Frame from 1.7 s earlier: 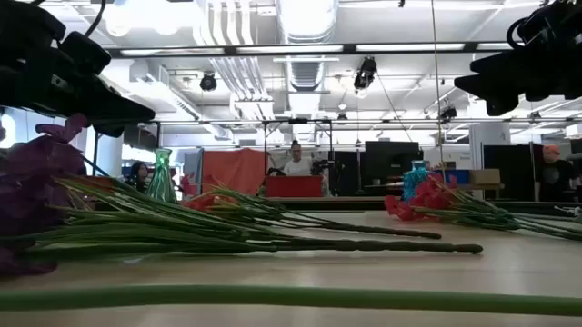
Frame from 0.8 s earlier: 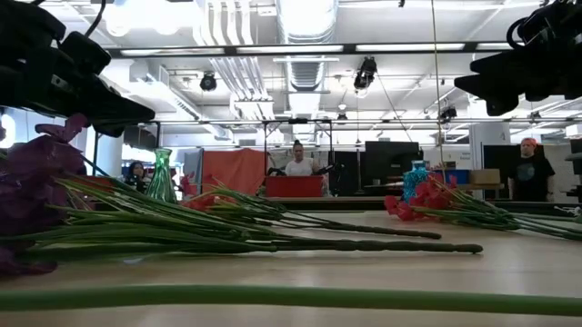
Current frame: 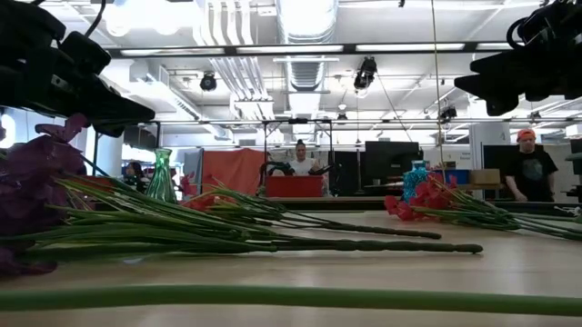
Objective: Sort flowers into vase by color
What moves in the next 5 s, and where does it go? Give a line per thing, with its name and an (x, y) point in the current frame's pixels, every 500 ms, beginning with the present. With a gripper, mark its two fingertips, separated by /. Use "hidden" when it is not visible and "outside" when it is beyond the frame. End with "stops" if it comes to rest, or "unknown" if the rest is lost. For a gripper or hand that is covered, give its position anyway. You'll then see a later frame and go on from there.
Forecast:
robot's left gripper: (151, 116)/(151, 116) (151, 116)/(151, 116) (155, 45)/(155, 45) outside (157, 19)/(157, 19) (170, 31)/(170, 31) (177, 23)/(177, 23) (169, 30)/(169, 30) (167, 34)/(167, 34) (181, 8)/(181, 8) (194, 4)/(194, 4)
robot's right gripper: (469, 82)/(455, 94) (469, 81)/(455, 94) (467, 71)/(455, 90) (460, 74)/(453, 96) (451, 56)/(447, 82) (473, 76)/(487, 93) (475, 80)/(500, 98) outside outside outside outside

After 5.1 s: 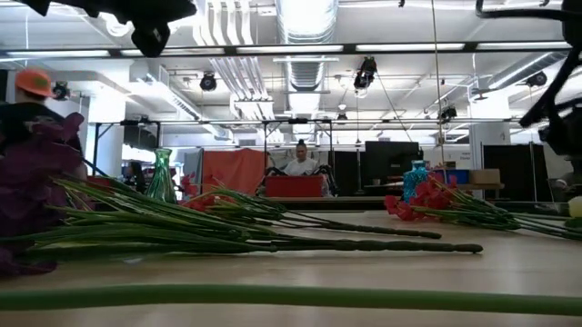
yellow tulip: (575, 211) (450, 112) (385, 56) (408, 69) (421, 79) (417, 82) (414, 93) (416, 103) (413, 112) (408, 119) (402, 126)
robot's left gripper: (194, 14)/(194, 14) (197, 30)/(197, 30) (204, 37)/(204, 37) (202, 39)/(202, 39) (202, 39)/(202, 39) (202, 39)/(202, 39) (202, 39)/(202, 39) (202, 39)/(202, 39) (202, 39)/(202, 39) (197, 51)/(197, 51) (117, 126)/(117, 126)
robot's right gripper: outside (434, 62)/(434, 63) (352, 24)/(352, 24) (414, 59)/(415, 59) (417, 69)/(418, 69) (415, 73)/(415, 73) (410, 81)/(411, 81) (412, 88)/(415, 88) (411, 97)/(428, 97) (420, 111)/(445, 116) (442, 127)/(465, 134)

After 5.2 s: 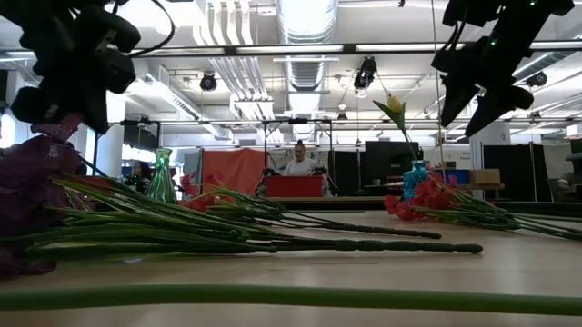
purple flower bunch: hidden hidden hidden hidden hidden hidden (111, 114) (137, 84) (164, 53) (168, 63) (167, 84)
robot's left gripper: (98, 133)/(98, 133) (41, 161)/(41, 161) outside outside outside outside (111, 100)/(111, 100) outside (175, 42)/(175, 42) (171, 68)/(171, 68) (162, 83)/(172, 81)
robot's right gripper: (445, 125)/(467, 134) (462, 123)/(483, 135) (468, 118)/(486, 132) (468, 118)/(486, 131) (468, 118)/(486, 131) (469, 118)/(486, 131) (468, 119)/(484, 131) (457, 114)/(472, 127) (446, 109)/(461, 124) stops

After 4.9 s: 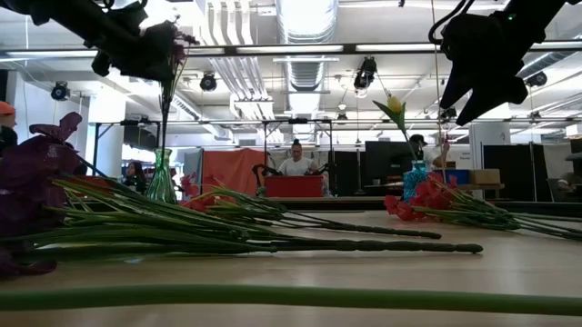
purple flower bunch: (169, 80) (159, 103) (154, 107) stops
red flower bunch: (469, 209) (469, 209) (469, 209) (469, 209) (469, 209) (469, 209) (469, 209) (457, 190) (426, 141) (395, 93) (369, 62)
robot's left gripper: (165, 80)/(172, 78) (127, 92)/(144, 89) (134, 43)/(150, 26) outside outside outside outside outside (224, 20)/outside outside outside
robot's right gripper: (443, 107)/(458, 123) (444, 108)/(458, 123) (453, 118)/(465, 132) (501, 147)/(506, 160) outside (528, 188)/(552, 192) (501, 229)/(528, 219) (496, 225)/(498, 224) (400, 98)/(401, 99) outside outside

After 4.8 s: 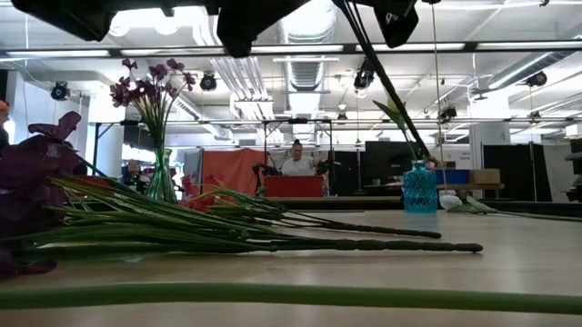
red flower bunch: (376, 64) (357, 60) (337, 57) (231, 45) (184, 41) (181, 52) (183, 60) (185, 84) (185, 105) stops
robot's left gripper: outside outside outside (237, 10)/(237, 10) (186, 44)/(186, 44) (186, 57)/(186, 57) (188, 65)/(189, 64) (187, 70)/(192, 67) (167, 73)/(181, 67) (164, 24)/outside outside
robot's right gripper: outside outside outside/(328, 4) outside/(352, 13) outside/(348, 34) outside/(348, 34) outside/(349, 35) (348, 0)/(350, 38) (348, 0)/(350, 38) (378, 59)/(387, 90) (450, 73)/(461, 97)

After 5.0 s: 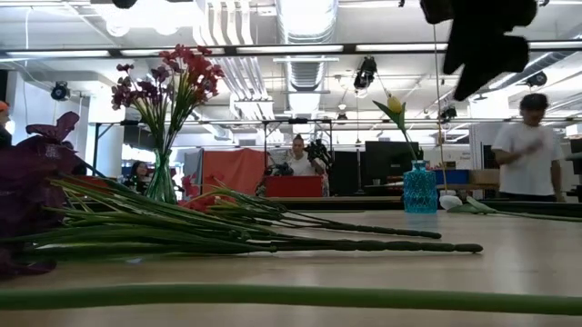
white tulip: (493, 209) (493, 209) (493, 209) (493, 209) (491, 209) (498, 209) (506, 209) (499, 213) (498, 213) (480, 191) (415, 85)
robot's left gripper: outside outside outside outside (200, 10)/outside (207, 22)/outside (217, 21)/outside (225, 25)/(223, 4) (242, 21)/(242, 3) (244, 26)/(246, 7) (271, 18)/outside
robot's right gripper: (450, 73)/(461, 97) (513, 118)/(528, 117) (479, 175)/(496, 171) (493, 215)/(512, 210) (505, 222)/(506, 222) (574, 208)/(574, 208) outside (541, 205)/(555, 208) (505, 228)/(518, 227) (506, 215)/(506, 215) (396, 74)/(396, 75)

